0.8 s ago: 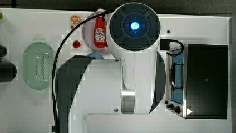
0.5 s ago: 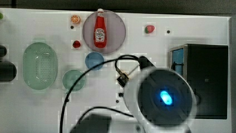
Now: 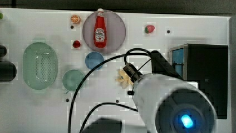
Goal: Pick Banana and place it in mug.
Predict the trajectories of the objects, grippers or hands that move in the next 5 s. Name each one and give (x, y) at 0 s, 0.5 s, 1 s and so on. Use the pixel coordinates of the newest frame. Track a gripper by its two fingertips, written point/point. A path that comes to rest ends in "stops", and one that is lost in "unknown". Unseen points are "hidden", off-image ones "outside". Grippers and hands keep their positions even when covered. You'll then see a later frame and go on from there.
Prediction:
peeled yellow banana: (125, 79) hidden (125, 79) hidden hidden hidden (131, 79) hidden (96, 85) (77, 84) (77, 83)
gripper: (150, 94)/(132, 73) (134, 89)/(118, 78) (136, 86)/(120, 81) (135, 83)/(121, 81) (130, 85)/(120, 84) (128, 83)/(121, 82) (135, 80)/(127, 79) (132, 88)/(123, 88) (91, 94)/(83, 93) (68, 97)/(60, 95) (73, 86)/(67, 84)

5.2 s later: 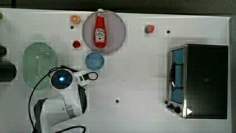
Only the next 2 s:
gripper: (77, 90)/(68, 86) (76, 86)/(60, 79) (81, 90)/(61, 79) (126, 95)/(104, 74) (152, 102)/(135, 81)

